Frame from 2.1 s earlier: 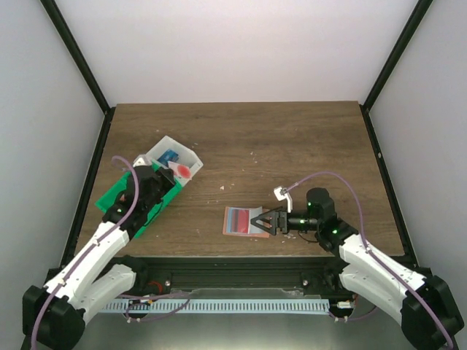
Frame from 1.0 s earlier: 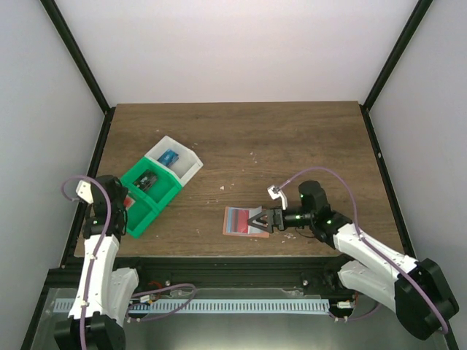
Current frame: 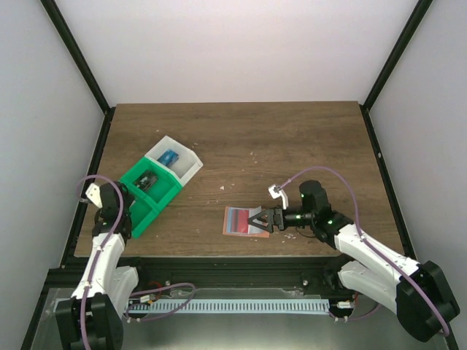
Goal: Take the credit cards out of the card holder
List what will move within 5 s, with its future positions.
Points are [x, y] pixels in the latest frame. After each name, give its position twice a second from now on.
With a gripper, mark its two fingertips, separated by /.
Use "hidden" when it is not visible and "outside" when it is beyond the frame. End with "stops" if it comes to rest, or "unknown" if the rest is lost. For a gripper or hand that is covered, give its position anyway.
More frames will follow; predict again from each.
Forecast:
robot's left gripper: [115, 195]/[115, 195] [116, 195]/[117, 195] [116, 198]/[117, 196] [111, 186]/[121, 173] [144, 177]/[156, 166] [195, 185]/[203, 181] [216, 213]/[224, 210] [219, 220]/[226, 216] [224, 221]/[231, 216] [231, 222]/[238, 218] [230, 222]/[238, 217]
robot's right gripper: [249, 221]/[257, 217] [248, 221]/[257, 217] [248, 221]/[257, 217] [248, 220]/[258, 218] [249, 220]/[258, 222] [247, 219]/[252, 221] [246, 216]/[251, 217] [246, 218]/[247, 218] [246, 218]/[246, 218] stops

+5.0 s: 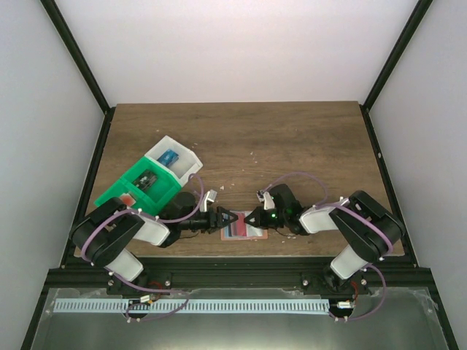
red and white credit card: [239, 225] [238, 225] [240, 226] [243, 226] [246, 225] [247, 225] [249, 224] stops
robot's left gripper: [230, 222]/[238, 217] [233, 224]/[240, 220] [236, 222]/[243, 218] [242, 222]/[249, 218] [245, 223]/[251, 218] [245, 223]/[252, 218] [247, 222]/[253, 218] [242, 220]/[249, 217] stops
robot's right gripper: [245, 221]/[245, 221] [244, 222]/[244, 222] [244, 224]/[246, 224] [251, 220]/[254, 221] [258, 212]/[262, 213] [259, 212]/[263, 213] [259, 212]/[263, 213] [256, 216]/[261, 217] [254, 220]/[258, 221] [256, 223]/[260, 224] [256, 223]/[259, 224]

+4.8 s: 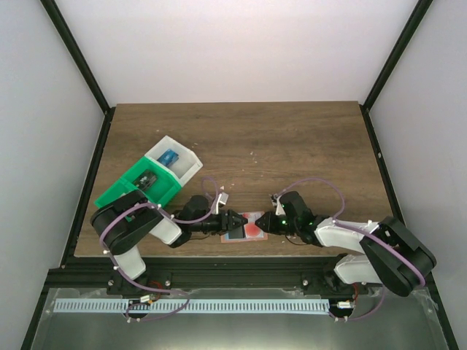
red and white credit card: [252, 225] [252, 225] [252, 225] [251, 225] [251, 225] [250, 226] [249, 226] [243, 223] [234, 215] [233, 204] [238, 210]
robot's left gripper: [241, 224]/[247, 220] [243, 221]/[248, 219] [244, 220]/[247, 219] [244, 221]/[247, 219] [244, 221]/[246, 220] [248, 226]/[249, 225] [246, 226]/[247, 226] [241, 226]/[241, 226] [230, 215]/[230, 215] [230, 206]/[230, 206] [235, 210]/[235, 210]
robot's right gripper: [256, 223]/[260, 224] [256, 223]/[259, 224] [256, 223]/[259, 224] [257, 224]/[259, 224] [257, 224]/[258, 224] [256, 226]/[257, 226] [256, 226]/[257, 226] [256, 226]/[258, 226] [257, 226]/[260, 227] [246, 214]/[251, 216] [244, 217]/[244, 218]

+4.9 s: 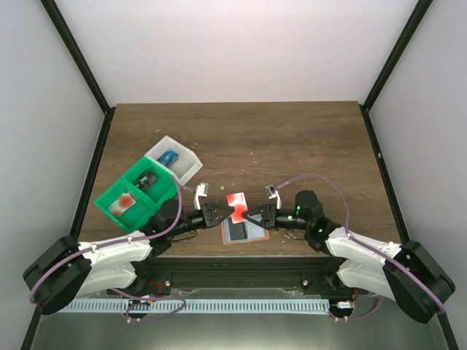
red and white credit card: [238, 208] [239, 224] [240, 237] [241, 245] [241, 246] [239, 245] [239, 243] [237, 239] [220, 210] [179, 176] [137, 171]
robot's left gripper: [234, 209]/[234, 209] [227, 217]/[230, 217] [224, 221]/[228, 223] [230, 233]/[232, 235] [231, 234]/[233, 235] [231, 233]/[234, 234] [230, 226]/[233, 228] [231, 232]/[231, 232] [218, 209]/[218, 209] [167, 169]/[167, 169] [117, 156]/[117, 156]
robot's right gripper: [243, 216]/[245, 217] [247, 231]/[247, 231] [251, 248]/[251, 248] [251, 250]/[251, 250] [251, 252]/[251, 252] [250, 251]/[250, 251] [248, 249]/[248, 249] [247, 247]/[247, 247] [242, 236]/[246, 231] [243, 226]/[251, 219] [241, 227]/[250, 220]

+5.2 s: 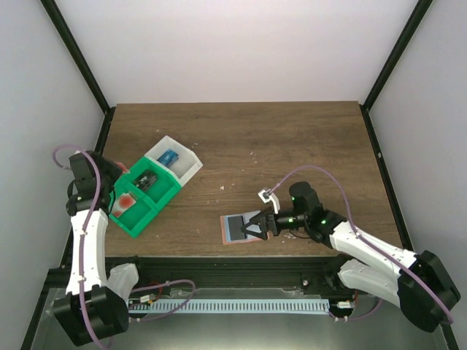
red and white credit card: [118, 168] [118, 187] hidden [122, 201] [123, 203] [123, 204] [123, 204] [123, 204] [123, 204] hidden hidden
robot's left gripper: [110, 166]/[110, 166] [110, 184]/[110, 184] [107, 189]/[107, 189] [117, 194]/[117, 194] [116, 196]/[116, 196] [112, 200]/[116, 194] [109, 202]/[117, 191] [111, 191]/[127, 171] [151, 178]/[165, 170] [203, 203]/[212, 201] [224, 223]/[229, 221]
robot's right gripper: [241, 230]/[250, 221] [242, 232]/[250, 223] [241, 233]/[250, 224] [241, 233]/[250, 225] [240, 232]/[249, 225] [239, 233]/[249, 226] [239, 232]/[250, 226] [240, 223]/[255, 218] [243, 212]/[257, 211] [248, 212]/[253, 213] [242, 222]/[247, 223]

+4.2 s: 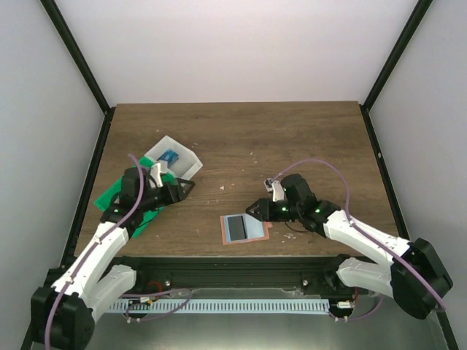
robot's left gripper: [181, 187]/[193, 183] [215, 217]/[222, 215] [225, 226]/[228, 225] [227, 229]/[228, 229] [228, 224]/[229, 223] [230, 224]/[231, 223] [231, 228]/[231, 228] [230, 225]/[231, 225] [232, 229]/[232, 229] stops
robot's right gripper: [246, 211]/[254, 212] [246, 215]/[251, 216] [241, 223]/[245, 224] [242, 227]/[247, 228] [244, 230]/[247, 231] stops

